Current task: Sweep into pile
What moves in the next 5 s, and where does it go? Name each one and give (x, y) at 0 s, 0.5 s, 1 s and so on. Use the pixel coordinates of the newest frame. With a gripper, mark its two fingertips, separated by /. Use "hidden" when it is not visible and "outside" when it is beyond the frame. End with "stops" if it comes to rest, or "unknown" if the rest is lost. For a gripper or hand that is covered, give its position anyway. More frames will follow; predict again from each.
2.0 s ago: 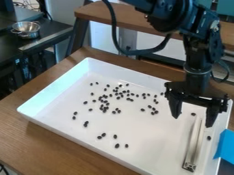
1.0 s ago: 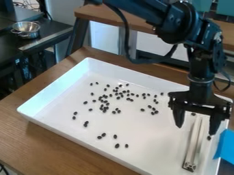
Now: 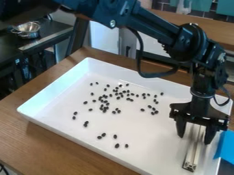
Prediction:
silver metal bar: (194, 144) (190, 142) (178, 134) (143, 118) (105, 107) (107, 94) (141, 90) (178, 108) (193, 130) (199, 132) (197, 127)
robot gripper: (181, 137)/(207, 144) (183, 137)/(201, 142) (173, 130)/(188, 134) (140, 112)/(154, 116) (105, 99)/(117, 104) (107, 87)/(119, 91) (139, 84)/(153, 88) (174, 102)/(190, 106) (188, 123)/(204, 127) (193, 126)/(209, 129) (190, 122)/(206, 125)

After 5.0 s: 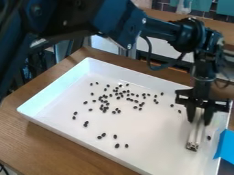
silver metal bar: (197, 127) (166, 112) (128, 101) (95, 95) (79, 92) (111, 85) (118, 105) (124, 125) (126, 136) (103, 127) (81, 117)
black beans: (117, 103) (116, 102) (109, 102) (91, 99) (79, 96) (80, 95) (80, 95) (80, 95) (80, 95) (78, 94) (76, 93)
robot gripper: (190, 122)/(206, 125) (161, 107)/(175, 110) (125, 95)/(137, 98) (94, 87)/(105, 91) (78, 85)/(89, 89) (109, 78)/(122, 81) (115, 98)/(129, 101) (122, 117)/(136, 121) (123, 128)/(137, 133) (103, 118)/(116, 123) (81, 108)/(93, 114)

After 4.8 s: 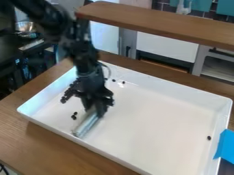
silver metal bar: (88, 121) (70, 111) (74, 105) (121, 100) (125, 97) (114, 91) (99, 85) (98, 86) (119, 95) (129, 97) (133, 95)
black beans: (77, 93) (74, 92) (72, 92) (72, 92) (72, 92) (72, 92) (72, 91) (73, 91) (73, 91) (75, 89) (78, 87)
white plastic tray: (130, 118) (130, 118) (130, 118) (130, 118) (130, 118) (130, 118) (131, 118) (131, 118) (131, 118) (133, 116) (136, 114)
robot gripper: (88, 112)/(100, 117) (72, 103)/(83, 108) (75, 96)/(87, 102) (119, 93)/(132, 96) (122, 91)/(135, 94) (111, 85)/(122, 89) (96, 79)/(107, 82) (96, 80)/(107, 83) (116, 89)/(129, 92) (127, 91)/(139, 94) (130, 89)/(141, 92)

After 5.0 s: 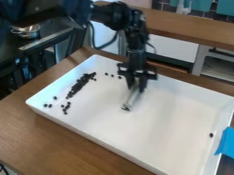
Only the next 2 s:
silver metal bar: (133, 95) (112, 85) (98, 81) (100, 84) (124, 103)
robot gripper: (130, 89)/(141, 92) (109, 79)/(120, 82) (95, 75)/(106, 78) (99, 77)/(111, 80) (123, 96)/(136, 99)

